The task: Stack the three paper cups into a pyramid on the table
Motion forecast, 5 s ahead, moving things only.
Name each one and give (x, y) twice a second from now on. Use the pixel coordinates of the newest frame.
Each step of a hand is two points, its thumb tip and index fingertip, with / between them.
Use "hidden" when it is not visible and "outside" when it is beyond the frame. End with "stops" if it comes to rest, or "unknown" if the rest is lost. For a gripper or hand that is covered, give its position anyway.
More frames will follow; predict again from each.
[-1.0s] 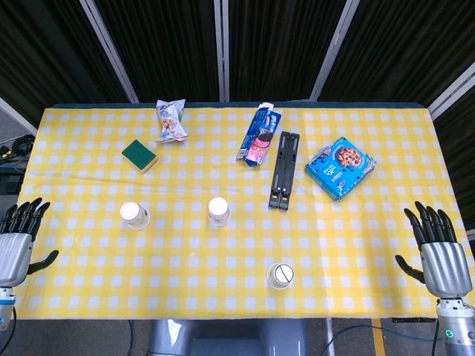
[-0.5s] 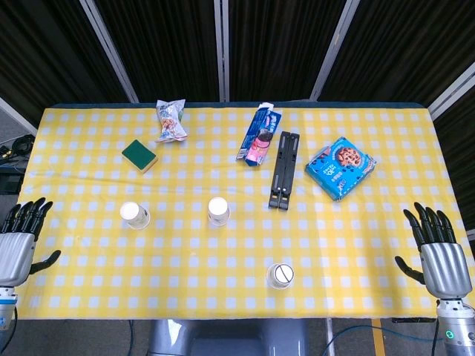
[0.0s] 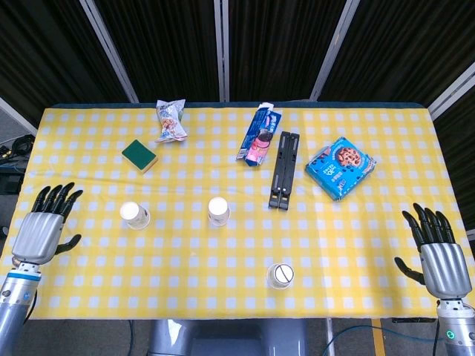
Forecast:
white paper cup: (135, 215) (135, 215) (135, 215) (137, 214) (172, 205) (201, 206) stops
left robot hand: (80, 236)/(82, 191) (116, 225)/(126, 194) (129, 223)/(140, 198) (130, 220)/(138, 201) (163, 211)/(174, 193) (194, 211)/(204, 194) (195, 220)/(212, 179) (157, 222)/(168, 177) (92, 247)/(92, 199) stops
right robot hand: (395, 258)/(403, 211) (396, 258)/(404, 211) (398, 258)/(407, 211) (398, 258)/(407, 211) (404, 256)/(416, 208) (413, 252)/(428, 205) (411, 254)/(426, 206) (401, 258)/(412, 209) (363, 271)/(360, 222) (304, 287)/(284, 248) (291, 292)/(270, 254)

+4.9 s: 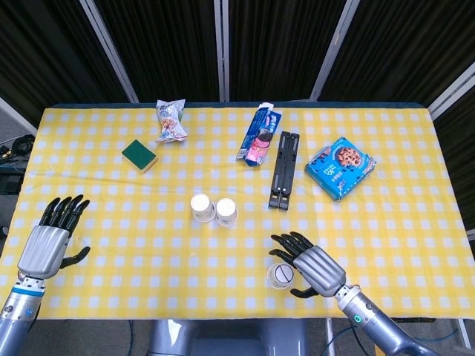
white paper cup with black line: (281, 276) (281, 276) (281, 276) (282, 273) (279, 247) (257, 215) (235, 201) (220, 203) (213, 205) stops
left robot hand: (89, 248)/(90, 201) (91, 247)/(92, 200) (88, 245)/(88, 198) (89, 245)/(88, 198) (87, 245)/(86, 197) (87, 245)/(86, 197) (85, 243)/(84, 196) stops
right robot hand: (291, 291)/(269, 253) (292, 292)/(273, 258) (293, 289)/(280, 263) (292, 282)/(284, 261) (289, 257)/(282, 234) (267, 225)/(261, 202) (243, 211)/(238, 187) (228, 212)/(222, 190) (219, 213)/(213, 191) (218, 210)/(212, 188) (217, 209)/(212, 188)

